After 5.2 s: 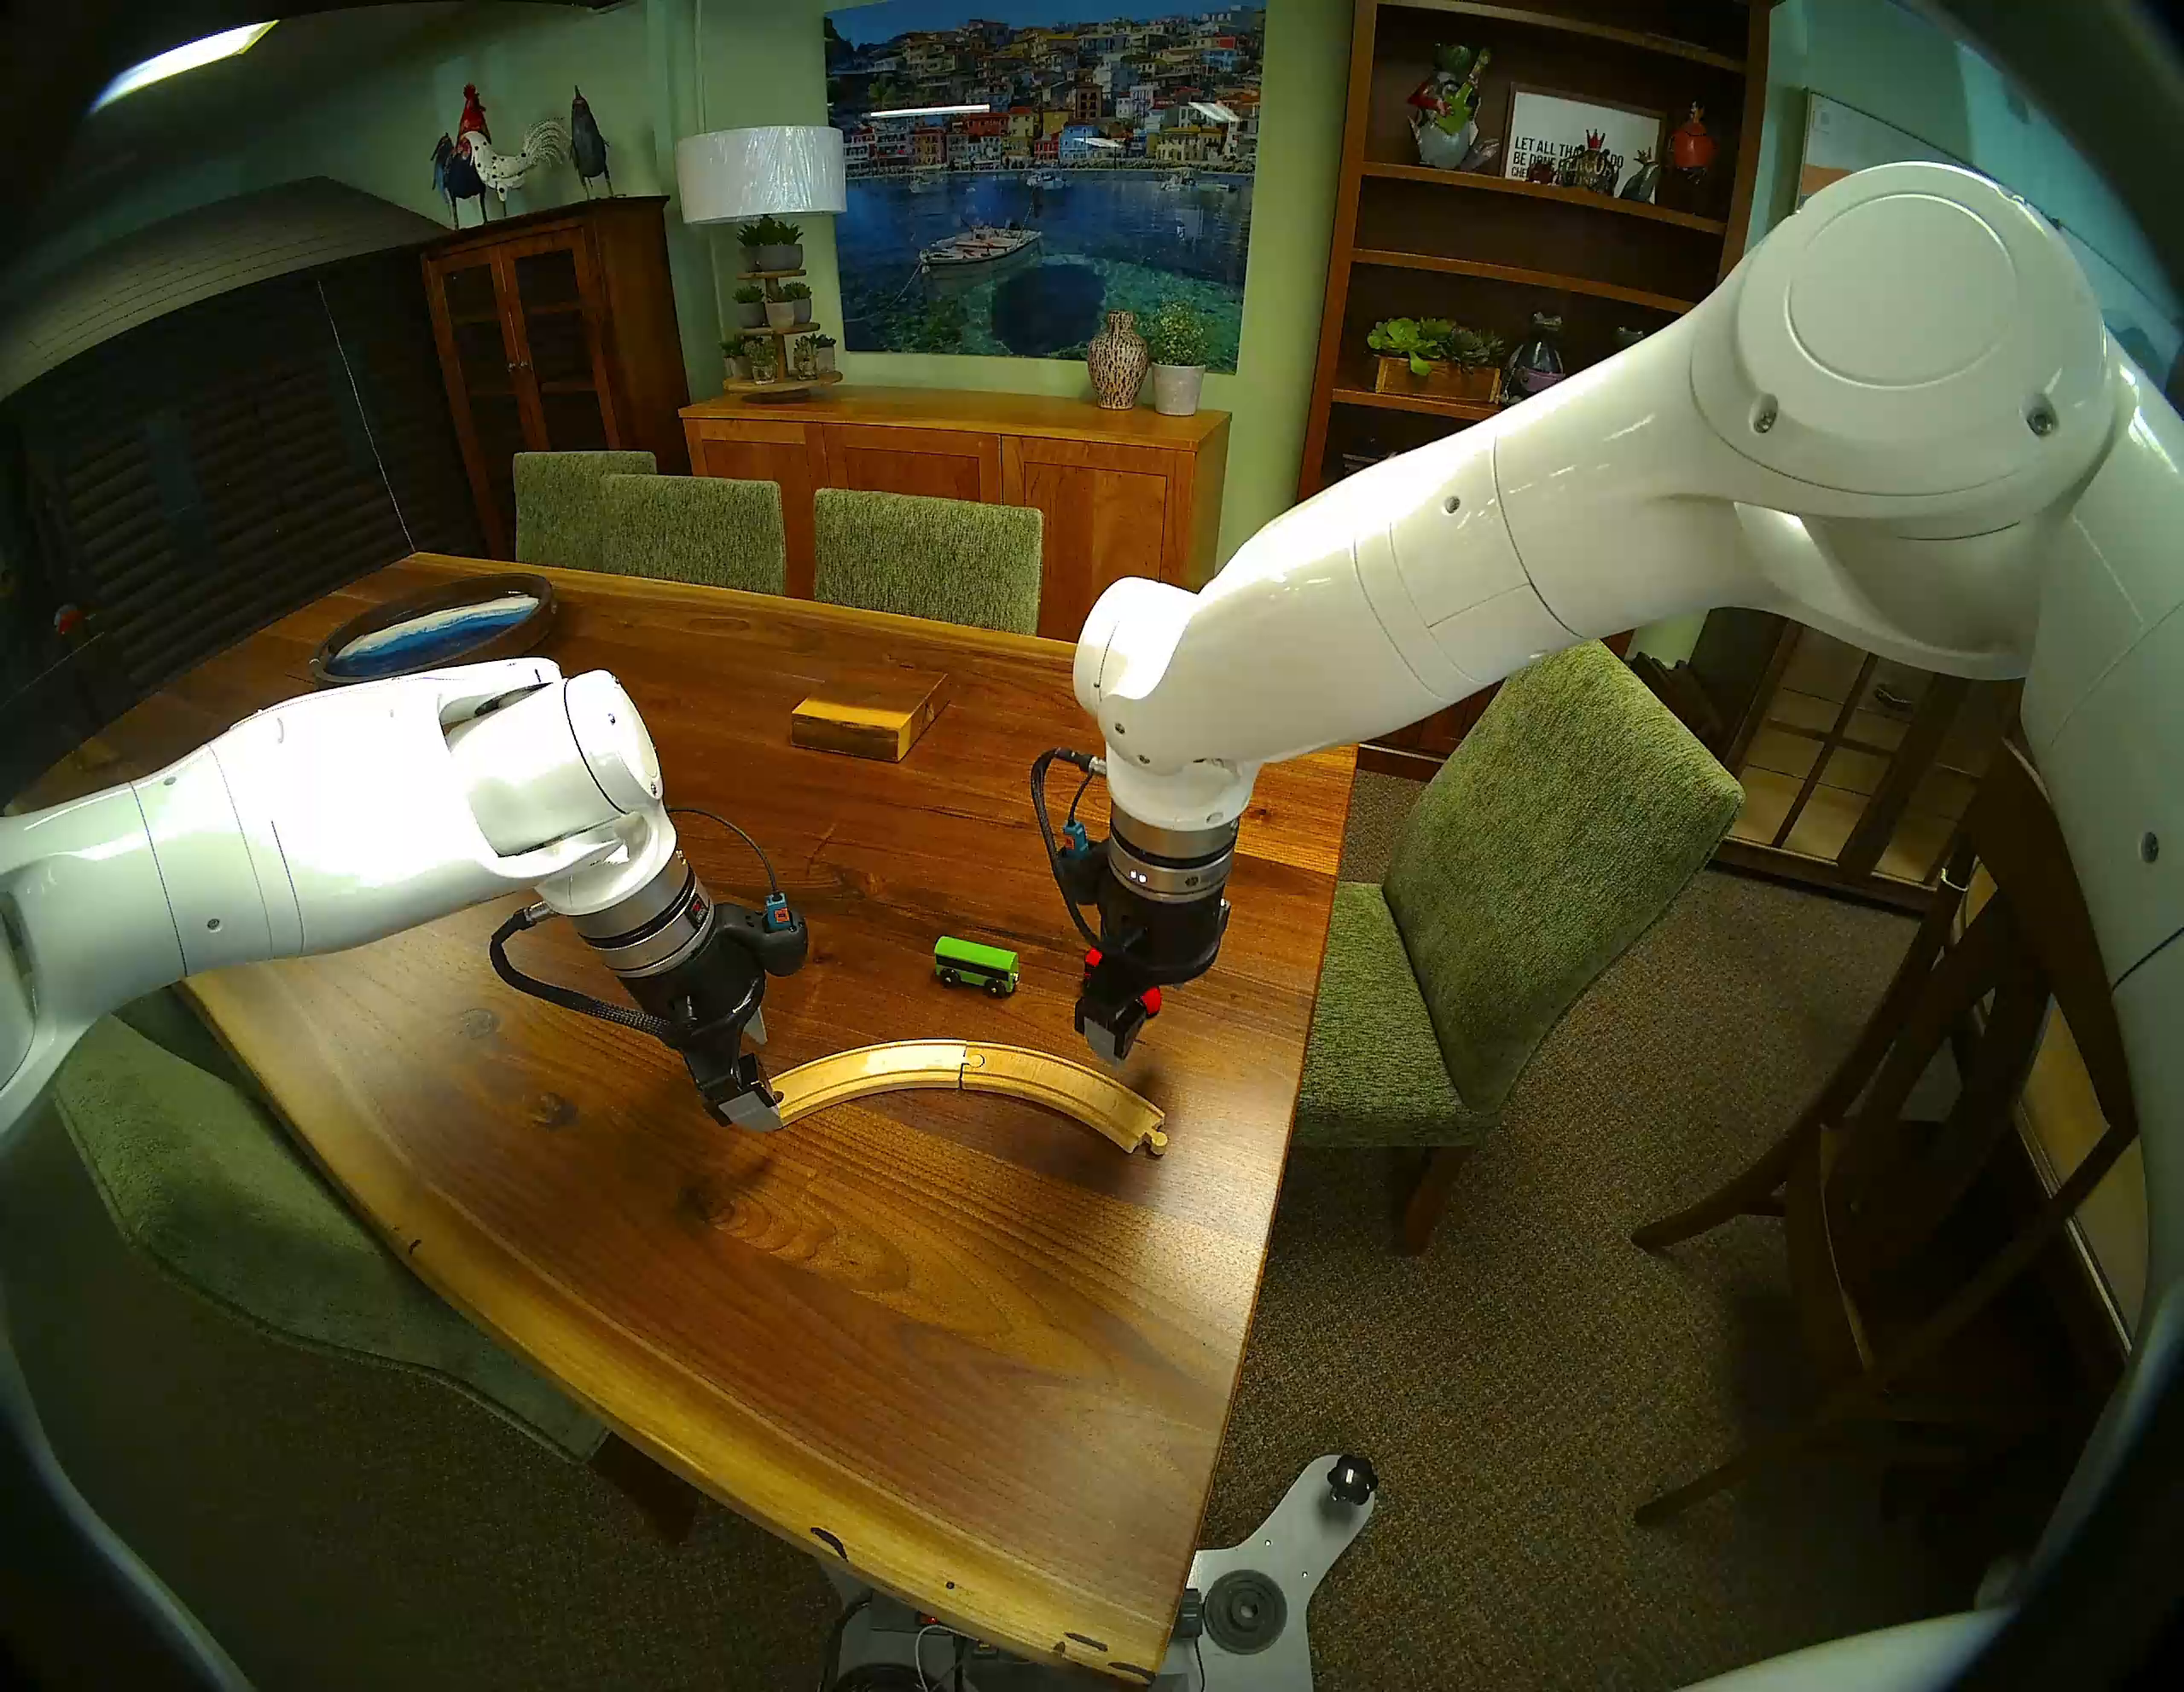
red toy train engine: (1116, 982) (1116, 982) (1116, 982) (1116, 982) (1107, 1002) (1096, 1019) (1079, 1032) (1057, 1045) (1029, 1034) (1008, 1029) (1007, 1034)
robot's right gripper: (1181, 958)/(1122, 1029) (1156, 907)/(1104, 975) (1146, 914)/(1099, 979) (1140, 927)/(1096, 990) (1123, 955)/(1100, 989) (1108, 989)/(1105, 994) (1085, 985)/(1082, 989) (1061, 1007)/(1058, 1012) (1034, 996)/(1032, 1001) (1012, 987)/(1009, 992) (1008, 1000)/(1005, 1005)

